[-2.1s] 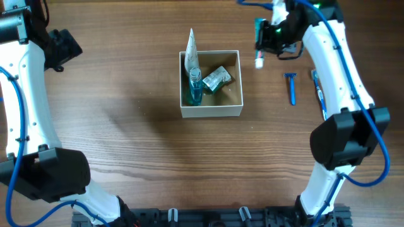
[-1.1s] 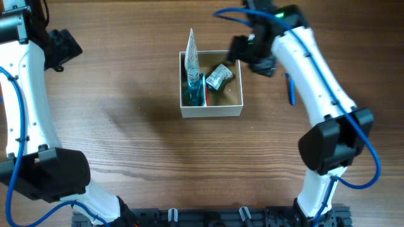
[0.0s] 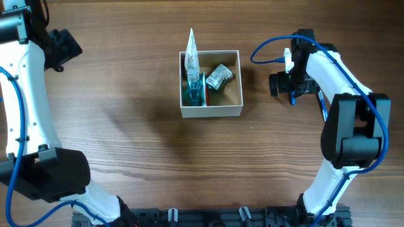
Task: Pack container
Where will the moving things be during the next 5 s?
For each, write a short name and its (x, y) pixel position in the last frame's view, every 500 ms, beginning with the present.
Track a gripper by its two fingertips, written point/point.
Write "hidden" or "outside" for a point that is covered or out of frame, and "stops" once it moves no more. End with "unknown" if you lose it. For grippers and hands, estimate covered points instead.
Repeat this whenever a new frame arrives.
blue razor: (292, 88) (289, 88) (284, 88) (273, 81) (253, 64) (225, 80) (223, 92) stops
robot's right gripper: (273, 93)/(301, 91) (272, 89)/(300, 87) (274, 92)/(293, 91) (283, 92)/(284, 92) (254, 64)/(255, 64) (219, 79)/(223, 81) (236, 58)/(262, 72) (314, 72)/(345, 78) (314, 96)/(343, 99) (311, 101)/(340, 103) (310, 102)/(338, 102)

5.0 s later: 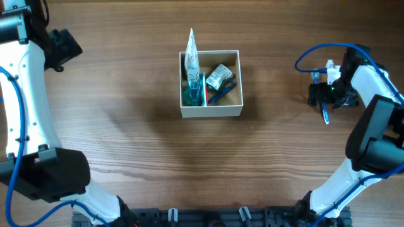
blue and white toothbrush: (321, 96) (323, 96) (323, 81) (262, 64) (221, 81) (213, 85) stops
robot's right gripper: (310, 102)/(338, 102) (323, 100)/(326, 100) (321, 85)/(322, 85) (260, 64)/(260, 65) (227, 73)/(232, 76) (234, 57)/(252, 70) (304, 43)/(330, 66) (314, 49)/(335, 80) (322, 32)/(348, 58) (312, 54)/(342, 63) (303, 98)/(339, 97)

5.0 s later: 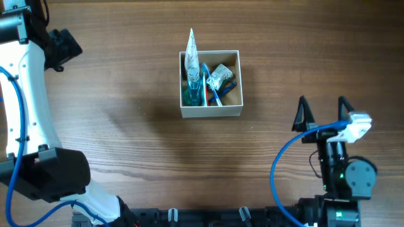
robot's left gripper: (37, 72)/(71, 54) (37, 72)/(71, 54) (37, 72)/(71, 54) (37, 72)/(71, 54) (37, 72)/(71, 54) (37, 72)/(71, 54) (39, 70)/(73, 52) (69, 70)/(102, 53) (90, 104)/(120, 93) (93, 115)/(123, 108) (95, 120)/(126, 114)
robot's right gripper: (303, 98)/(339, 97) (298, 110)/(334, 108) (290, 115)/(323, 113) stops

